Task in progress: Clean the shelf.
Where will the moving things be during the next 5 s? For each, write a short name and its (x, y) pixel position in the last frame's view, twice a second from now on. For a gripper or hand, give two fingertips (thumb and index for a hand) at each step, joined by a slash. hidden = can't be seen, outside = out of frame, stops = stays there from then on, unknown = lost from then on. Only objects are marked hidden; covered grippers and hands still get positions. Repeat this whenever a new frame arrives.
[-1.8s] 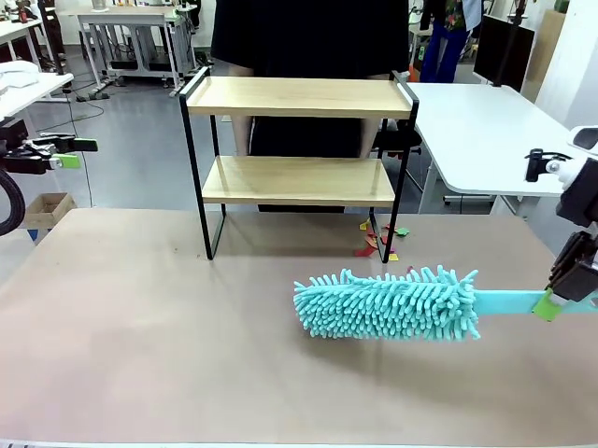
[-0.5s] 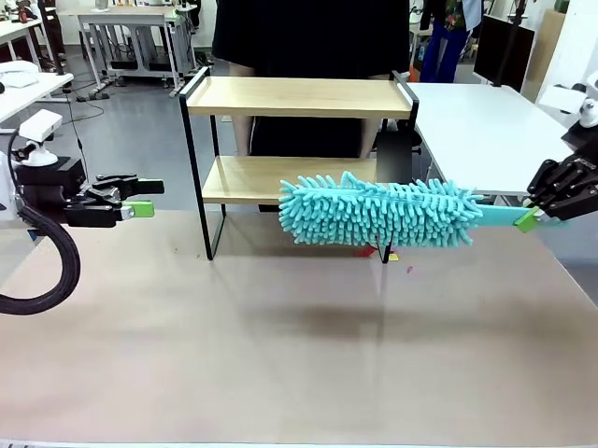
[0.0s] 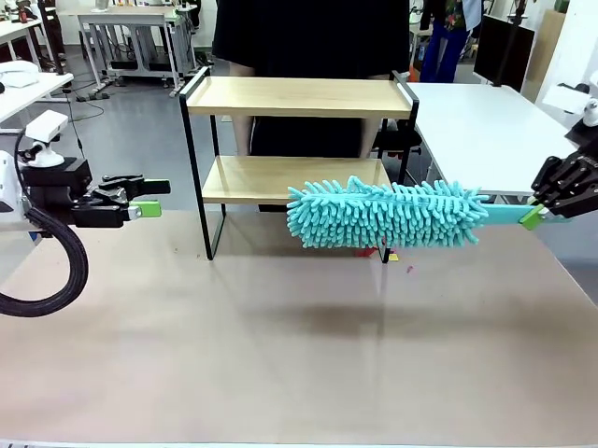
robot's left gripper: (161, 210)/(170, 187) (170, 211)/(178, 187) (237, 219)/(243, 194) (259, 218)/(264, 195) (294, 224)/(296, 201) (320, 225)/(319, 203) (337, 232)/(336, 209) (352, 227)/(351, 223) stops
robot's right gripper: (517, 223)/(520, 226) (518, 224)/(521, 228) (518, 224)/(521, 228) (518, 225)/(522, 228) (518, 225)/(521, 228) (518, 225)/(522, 228) (518, 225)/(522, 228) (518, 225)/(522, 228) (519, 225)/(522, 228) (519, 225)/(522, 228) (516, 217)/(532, 232)

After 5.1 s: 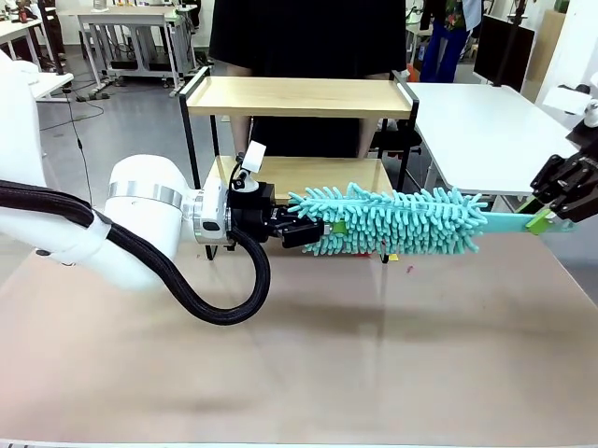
turquoise microfiber duster: (425, 220) (425, 220) (425, 220) (407, 181) (353, 54) (201, 17) (82, 32) (80, 68) (80, 111) (85, 128) (86, 131)
robot's left gripper: (350, 228)/(350, 223) (350, 228)/(350, 223) (350, 228)/(350, 223) (340, 202)/(339, 198) (289, 70)/(286, 67) (163, 5)/(158, 3) (59, 31)/(51, 30) (59, 80)/(50, 79) (65, 125)/(57, 125) (72, 139)/(64, 140) (69, 141)/(62, 142)
robot's right gripper: (517, 218)/(529, 229) (558, 159)/(587, 176) outside stops

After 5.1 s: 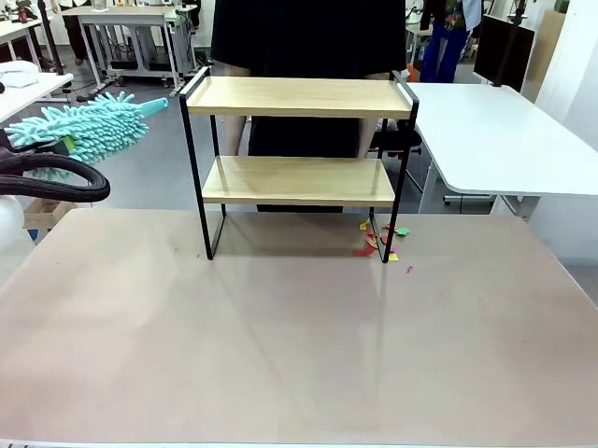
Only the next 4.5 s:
turquoise microfiber duster: (86, 131) (86, 131) (87, 131) (88, 131) (91, 132) (93, 133) (80, 139) (68, 145) hidden hidden
human hand: outside outside (131, 100)/(145, 119) (133, 100)/(146, 121) (136, 100)/(149, 121) (137, 101)/(149, 121) (123, 111)/(135, 125) (109, 120)/(121, 129) outside outside
robot's left gripper: (70, 141)/(62, 142) (70, 141)/(62, 142) (70, 141)/(62, 141) (78, 141)/(52, 143) (45, 95)/(9, 104) outside outside outside stops

